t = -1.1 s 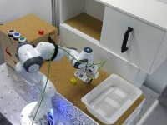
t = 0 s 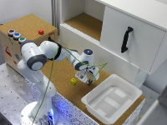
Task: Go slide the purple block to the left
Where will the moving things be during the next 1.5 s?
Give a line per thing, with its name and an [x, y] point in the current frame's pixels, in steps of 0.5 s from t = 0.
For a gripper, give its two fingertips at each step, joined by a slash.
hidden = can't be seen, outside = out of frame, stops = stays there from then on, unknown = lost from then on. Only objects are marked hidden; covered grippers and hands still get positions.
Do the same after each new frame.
gripper: [93, 79]/[86, 75] [94, 78]/[87, 73] [95, 79]/[88, 74] [96, 81]/[89, 77]

